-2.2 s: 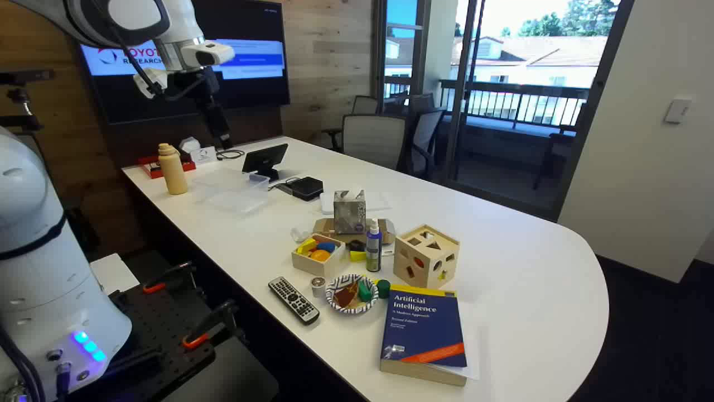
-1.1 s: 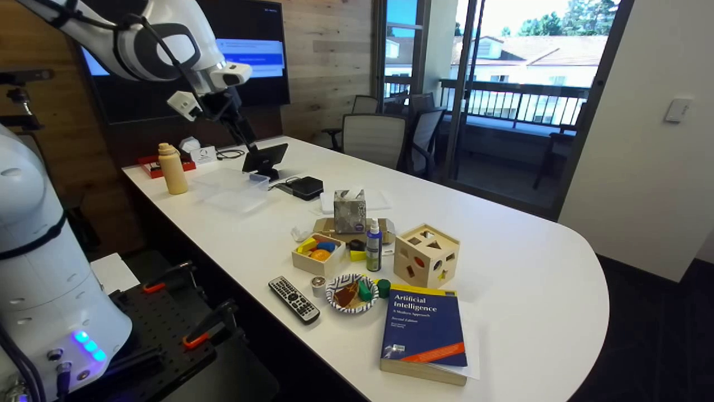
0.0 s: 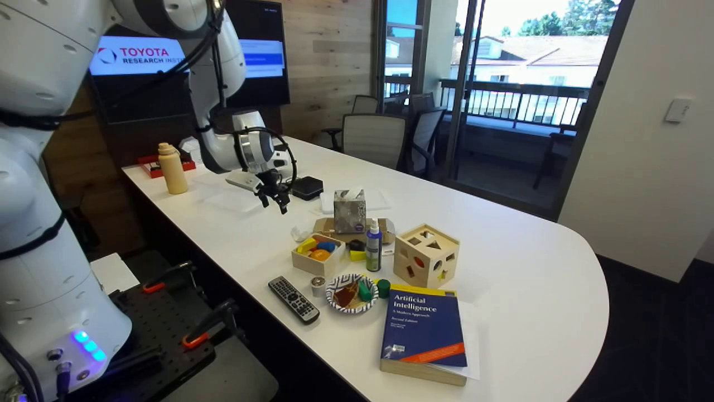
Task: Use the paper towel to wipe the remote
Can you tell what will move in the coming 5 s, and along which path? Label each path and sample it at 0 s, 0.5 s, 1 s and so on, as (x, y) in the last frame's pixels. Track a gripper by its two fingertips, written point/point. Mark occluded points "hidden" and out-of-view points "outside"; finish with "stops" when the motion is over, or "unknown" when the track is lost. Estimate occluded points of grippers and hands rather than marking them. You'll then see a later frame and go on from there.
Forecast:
white paper towel: (301, 234) (301, 234) (302, 233) (303, 232) (301, 229) (297, 225) (300, 221) (304, 216) (295, 233) (284, 256) (273, 278)
gripper: (284, 211)/(267, 205) (296, 234)/(279, 228) (307, 232)/(291, 229) (306, 232)/(299, 230) (302, 232)/(301, 232) (297, 223)/(295, 223) (301, 204)/(300, 204) (306, 209)/(305, 208) (295, 238)/(295, 237) (284, 265)/(284, 263) (272, 277)/(272, 275)

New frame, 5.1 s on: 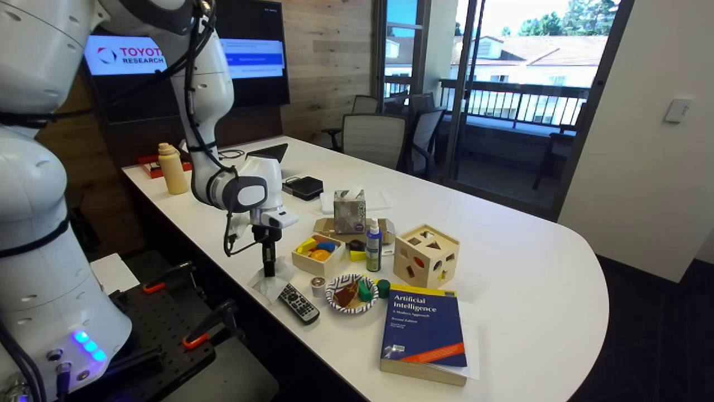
white paper towel: (271, 281) (274, 280) (277, 278) (283, 286) (289, 295) (298, 304) (295, 305) (288, 298) (282, 288) (283, 286) (287, 290)
gripper: (272, 278)/(272, 276) (279, 270)/(278, 269) (277, 273)/(276, 272) (283, 288)/(283, 286) (292, 298)/(292, 296) (300, 306)/(301, 304) (296, 309)/(297, 308) (291, 296)/(291, 294) (285, 286)/(285, 284) (281, 278)/(281, 276) (286, 283)/(286, 282)

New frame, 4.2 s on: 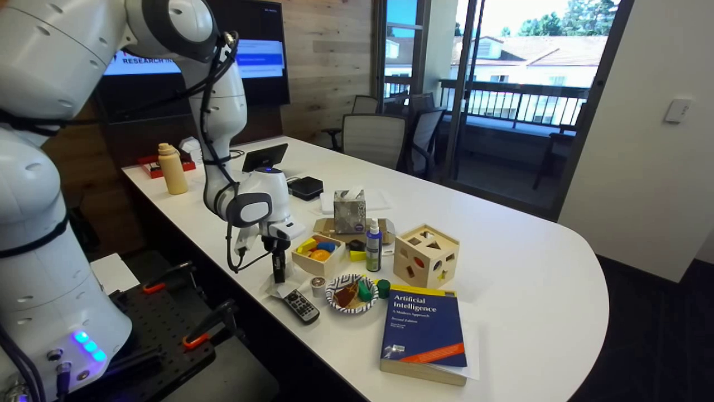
white paper towel: (280, 284) (285, 288) (289, 292) (295, 297) (301, 302) (301, 304) (289, 299) (280, 288) (279, 275) (281, 250) (285, 224)
gripper: (283, 282)/(283, 280) (281, 279)/(281, 277) (291, 288)/(291, 286) (297, 300)/(297, 298) (302, 309)/(303, 307) (303, 310)/(303, 308) (290, 296)/(290, 295) (280, 288)/(280, 287) (278, 277)/(278, 276) (279, 260)/(278, 259) (286, 222)/(285, 222)

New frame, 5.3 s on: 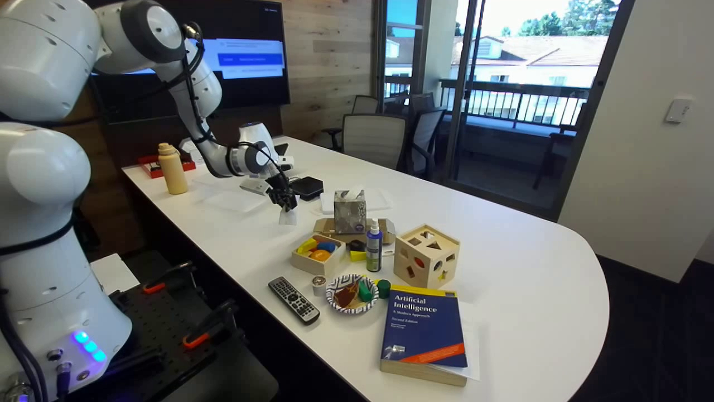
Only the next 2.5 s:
white paper towel: (288, 213) (293, 225) (296, 233) stops
gripper: (290, 211)/(288, 211) (296, 221)/(293, 221) (298, 220)/(287, 218) (305, 203)/(289, 200) (305, 194)/(290, 190) (298, 191)/(283, 185)

